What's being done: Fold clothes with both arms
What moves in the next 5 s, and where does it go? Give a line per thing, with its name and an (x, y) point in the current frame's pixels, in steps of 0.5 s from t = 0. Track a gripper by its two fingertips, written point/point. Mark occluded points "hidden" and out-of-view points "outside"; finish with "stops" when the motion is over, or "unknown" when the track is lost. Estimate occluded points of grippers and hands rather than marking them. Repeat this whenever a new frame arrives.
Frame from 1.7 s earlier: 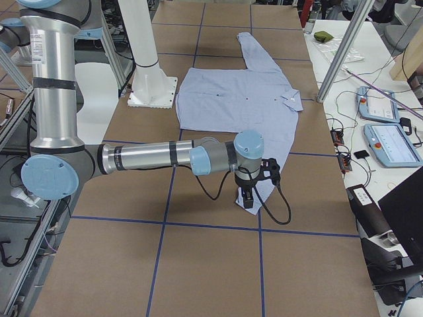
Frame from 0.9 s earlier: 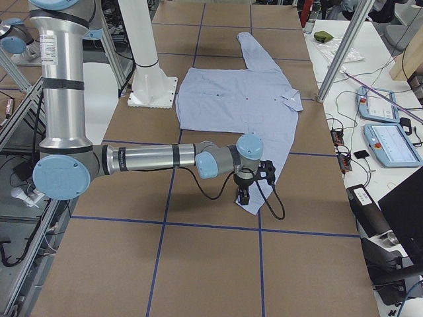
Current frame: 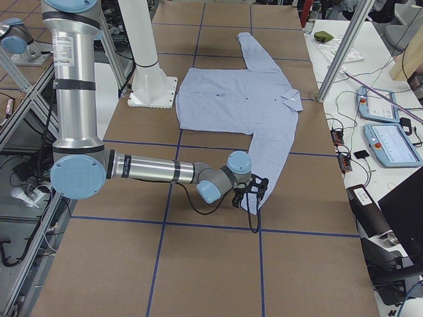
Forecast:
light blue shirt: (243, 108) (243, 108) (243, 108) (242, 107) (241, 104) (240, 101) (238, 98) stops
robot's left gripper: outside/(245, 1) outside/(245, 1) outside/(246, 1) outside/(245, 1) outside/(245, 1) outside/(245, 1) outside/(246, 0) outside/(246, 2) (248, 8)/(246, 12) (247, 18)/(247, 22) (242, 29)/(243, 33)
robot's right gripper: (245, 188)/(239, 204) (243, 194)/(237, 207) (241, 199)/(240, 201) (246, 185)/(246, 185) (262, 145)/(262, 145) (268, 95)/(267, 95) (266, 72)/(265, 72) (263, 69)/(263, 70) (262, 61)/(258, 70) (261, 61)/(256, 74) (260, 72)/(253, 85)

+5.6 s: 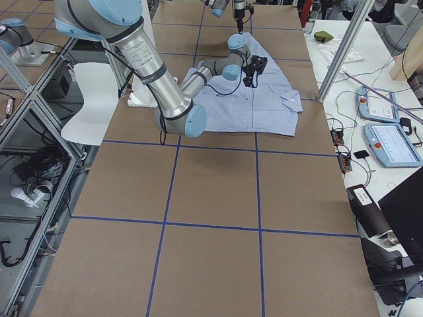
robot's left gripper: (240, 35)/(240, 37) (243, 34)/(243, 34) (257, 37)/(257, 37) (263, 58)/(263, 58) (266, 71)/(266, 71) (261, 83)/(261, 84) (254, 76)/(257, 76) (237, 57)/(238, 56) (229, 52)/(230, 52) stops
robot's right gripper: (259, 74)/(253, 87) (260, 74)/(254, 88) (263, 85)/(257, 99) (264, 102)/(258, 117) (262, 115)/(257, 130) (261, 124)/(256, 139) (257, 120)/(252, 135) (235, 104)/(227, 118) (204, 104)/(196, 116) (194, 112)/(184, 122) (190, 117)/(181, 125)

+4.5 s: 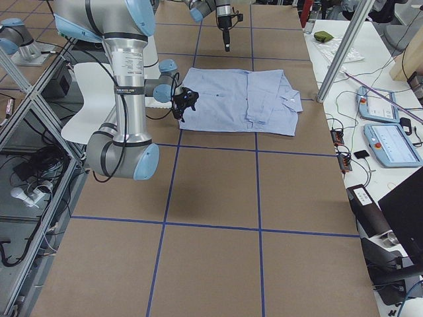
robot's left gripper: (227, 52)/(228, 53) (227, 52)/(228, 53) (227, 52)/(228, 53) (227, 52)/(228, 53) (227, 52)/(228, 53) (226, 51)/(227, 52) (216, 55)/(218, 58) (196, 65)/(198, 69) (192, 66)/(194, 70) stops
robot's right gripper: (194, 111)/(184, 122) (190, 117)/(181, 125) (189, 119)/(181, 127) (187, 122)/(180, 128) (184, 124)/(181, 127) (181, 125)/(181, 125) (180, 119)/(179, 119) stops

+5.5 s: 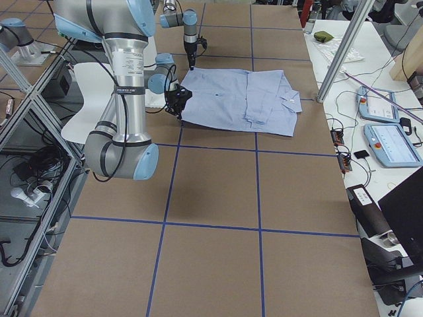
light blue shirt: (237, 100) (237, 99) (237, 98) (240, 98) (242, 98) (247, 98) (252, 98) (256, 99) (260, 100) (262, 100) (264, 100)
robot's left gripper: (191, 68)/(192, 71) (192, 69)/(192, 69) (189, 62)/(189, 62) (193, 55)/(193, 55) (205, 52)/(205, 52) (223, 40)/(223, 40) (229, 36)/(229, 36) (239, 43)/(240, 43) (254, 50)/(254, 50) (266, 55)/(266, 55) (274, 57)/(274, 57)
robot's right gripper: (180, 119)/(180, 119) (180, 119)/(180, 119) (183, 115)/(182, 115) (186, 108)/(185, 109) (197, 105)/(197, 105) (208, 101)/(208, 101) (218, 99)/(218, 99) (235, 102)/(235, 102) (254, 111)/(254, 111) (273, 118)/(273, 118) (279, 121)/(279, 121)

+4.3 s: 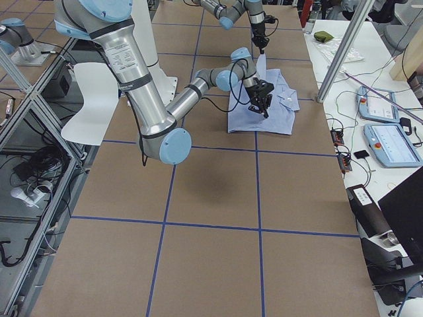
robot's left gripper: (262, 55)/(262, 55) (271, 55)/(271, 55) (277, 60)/(277, 60) (280, 63)/(280, 63) (280, 63)/(281, 63) (280, 59)/(282, 59) (278, 57)/(281, 57) stops
robot's right gripper: (267, 117)/(266, 117) (279, 120)/(278, 120) (279, 124)/(279, 124) (280, 126)/(280, 126) (284, 122)/(280, 125) (279, 117)/(273, 121) (252, 124)/(246, 128) (244, 128)/(236, 133) (242, 127)/(233, 133) (238, 129)/(236, 131) (237, 128)/(237, 128)

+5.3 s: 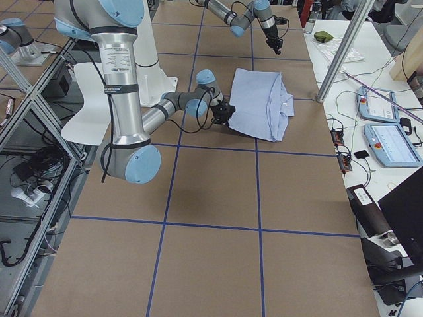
light blue shirt: (260, 105) (239, 109) (217, 113) (210, 114) (210, 114) (210, 114) (211, 114) (211, 114) (223, 106) (237, 97) (244, 92)
robot's left gripper: (277, 55)/(279, 55) (268, 53)/(270, 53) (246, 58)/(248, 58) (229, 67)/(232, 67) (218, 75)/(224, 76) (214, 79)/(219, 80) (214, 80)/(219, 82) (219, 80)/(220, 80) (236, 72)/(236, 72) (265, 70)/(265, 70) (278, 70)/(279, 70)
robot's right gripper: (228, 126)/(228, 126) (187, 114)/(186, 114) (160, 114)/(159, 114) (179, 100)/(166, 107) (214, 88)/(201, 97) (219, 89)/(206, 98) (220, 91)/(207, 100) (220, 93)/(207, 102) (220, 93)/(207, 102) (221, 93)/(208, 102) (223, 90)/(211, 99)

